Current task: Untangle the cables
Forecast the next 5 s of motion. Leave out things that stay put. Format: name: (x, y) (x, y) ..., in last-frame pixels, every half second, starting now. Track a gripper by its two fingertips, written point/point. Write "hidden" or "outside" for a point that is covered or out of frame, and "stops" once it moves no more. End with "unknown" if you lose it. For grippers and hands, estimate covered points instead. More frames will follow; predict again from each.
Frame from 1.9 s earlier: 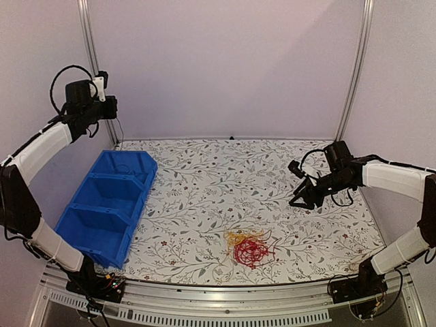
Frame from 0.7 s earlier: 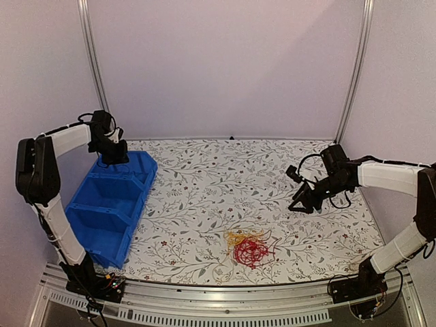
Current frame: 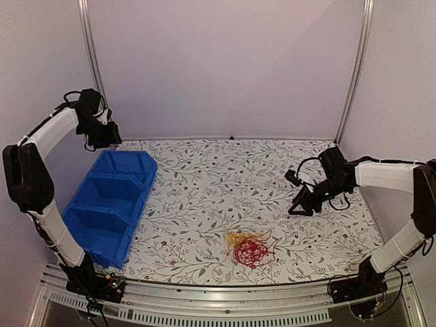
robot's left gripper: (110, 146)/(121, 143) (119, 158)/(129, 156) (148, 137)/(147, 127) (133, 86)/(134, 77) (105, 161)/(117, 159) (101, 167)/(113, 169) (103, 174)/(113, 177) (107, 174)/(110, 175) (121, 164)/(122, 165) (153, 97)/(179, 107) (173, 129)/(199, 137)
robot's right gripper: (290, 212)/(294, 203) (289, 215)/(293, 206) (289, 214)/(293, 205) (290, 215)/(294, 206) (289, 217)/(293, 208) (289, 218)/(293, 208) (289, 218)/(293, 209) (289, 219)/(293, 209) (289, 218)/(294, 208) (294, 158)/(305, 138) (291, 188)/(294, 172)

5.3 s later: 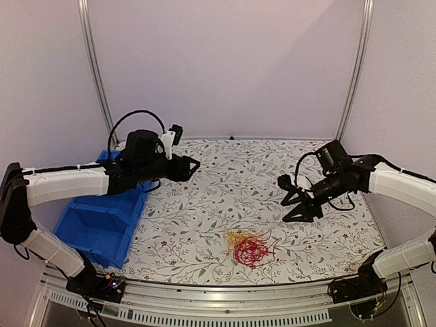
red cable: (251, 251) (251, 251) (251, 251) (254, 226) (267, 215) stops
long yellow cable: (239, 239) (239, 239) (239, 239) (253, 176) (262, 164) (267, 170) (269, 177) (271, 181) (271, 181) (271, 178) (272, 169)
short yellow cable: (225, 262) (225, 262) (225, 262) (249, 204) (256, 193) (259, 194) (261, 199) (263, 202) stops
robot's left gripper: (184, 161)/(200, 165) (220, 231)/(232, 235) (233, 229)/(235, 229) (247, 158)/(247, 158) (254, 120)/(254, 120) (262, 138)/(262, 138) (266, 146)/(266, 146) (267, 147)/(267, 147) (266, 147)/(266, 147) (259, 141)/(264, 142) (258, 156)/(260, 157)
robot's right gripper: (284, 220)/(283, 204) (279, 255)/(273, 236) (274, 254)/(269, 236) (276, 230)/(276, 230) (285, 203)/(286, 191) (279, 147)/(280, 134) (267, 154)/(265, 144) (267, 155)/(264, 148) (266, 156)/(265, 150) (264, 154)/(264, 154) (272, 147)/(272, 146)

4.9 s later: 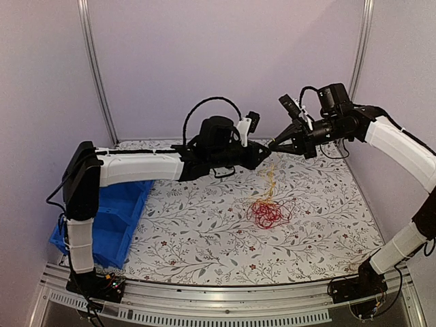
red cable: (268, 214) (268, 214) (268, 214) (268, 214) (268, 214) (270, 215) (272, 214) (271, 212) (267, 210) (255, 207) (253, 206)
long yellow cable: (270, 178) (276, 142) (282, 135) (284, 131) (283, 129) (295, 113) (312, 98) (332, 98) (345, 102) (350, 128) (304, 194)
short yellow cable: (263, 202) (266, 203) (269, 212) (269, 216) (268, 217) (266, 220) (264, 221) (263, 219) (260, 218) (244, 218) (241, 219)
robot's left gripper: (266, 150)/(268, 150) (221, 181)/(221, 181) (216, 186)/(222, 186) (253, 169)/(263, 181) (274, 189)/(281, 202) (279, 201)/(279, 201) (273, 202)/(273, 203) (269, 210)/(271, 212) (266, 211)/(268, 212) (253, 196)/(253, 196) (251, 190)/(251, 190)
robot's right gripper: (270, 148)/(269, 148) (283, 115)/(283, 114) (293, 95)/(292, 94) (288, 92)/(288, 92) (288, 91)/(287, 90) (302, 67)/(302, 67) (330, 32)/(330, 32) (365, 15)/(365, 15) (391, 3)/(391, 3) (374, 71)/(374, 71) (345, 166)/(354, 155)

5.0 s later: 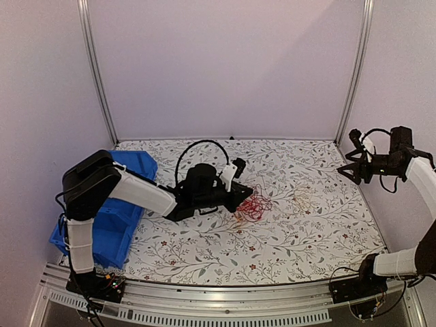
red cable: (253, 206) (253, 208) (255, 210) (259, 208) stops
long yellow cable: (300, 200) (290, 200) (288, 199) (281, 195) (276, 139) (277, 123) (289, 94) (282, 110) (280, 113) (254, 124) (171, 121)
short yellow cable: (241, 219) (241, 222) (246, 223) (252, 221) (258, 221) (253, 222) (255, 228) stops
robot's left gripper: (251, 191)/(251, 191) (260, 192)/(260, 192) (263, 194)/(263, 194) (267, 177)/(267, 177) (259, 209)/(260, 209) (248, 202)/(253, 207) (241, 170)/(250, 176) (259, 130)/(272, 142) (283, 155)/(288, 162) (253, 123)/(253, 123) (157, 69)/(157, 69)
robot's right gripper: (338, 170)/(346, 157) (283, 190)/(283, 171) (267, 186)/(267, 175) (264, 165)/(264, 164) (286, 73)/(285, 73) (284, 70)/(284, 70) (304, 16)/(305, 16) (291, 38)/(291, 37) (288, 43)/(288, 43) (291, 73)/(291, 73) (267, 145)/(266, 136)

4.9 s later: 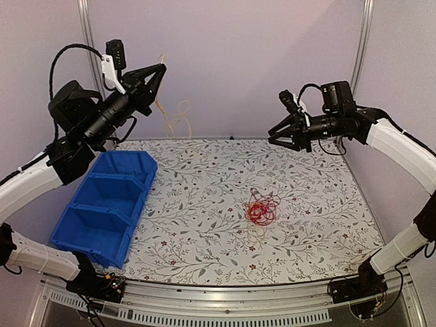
long yellow cable: (175, 119) (139, 142) (124, 167) (110, 172) (105, 171) (107, 184) (109, 198) (109, 202) stops
robot's left gripper: (164, 67)/(164, 67) (114, 84)/(114, 84) (103, 121)/(104, 121) (92, 131)/(93, 131) (77, 99)/(78, 99) (85, 123)/(85, 123) (104, 169)/(104, 169) (108, 186)/(110, 185) (103, 176)/(111, 174) (130, 140)/(139, 139) (214, 188)/(223, 193)
robot's right gripper: (269, 141)/(270, 134) (270, 194)/(270, 185) (274, 197)/(275, 187) (274, 198)/(275, 187) (273, 200)/(274, 190) (273, 202)/(274, 192) (273, 202)/(274, 191) (273, 202)/(274, 191) (273, 203)/(273, 192) (281, 177)/(284, 168) (273, 203)/(274, 193)

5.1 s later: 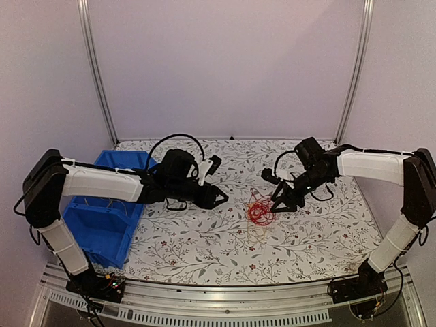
red cable: (262, 209) (262, 209) (262, 209) (262, 209) (262, 209) (260, 210) (254, 213) (254, 215) (253, 212) stops
short yellow cable: (255, 228) (255, 228) (255, 228) (258, 195) (261, 159) (254, 142) (230, 106) (162, 67) (176, 125) (108, 147) (109, 140)
robot's left gripper: (219, 195)/(228, 199) (250, 227)/(260, 230) (259, 232)/(259, 232) (265, 160)/(265, 160) (261, 126)/(261, 127) (257, 105)/(258, 105) (221, 38)/(221, 39) (175, 9)/(175, 9) (144, 78)/(144, 78) (103, 105)/(103, 105) (88, 93)/(88, 93)
robot's right gripper: (272, 211)/(273, 200) (276, 203)/(278, 191) (277, 201)/(279, 190) (276, 187)/(278, 172) (270, 177)/(269, 159) (243, 190)/(243, 189) (239, 200)/(239, 199) (244, 209)/(244, 208) (261, 189)/(262, 185) (275, 176)/(277, 172) (275, 176)/(277, 172)

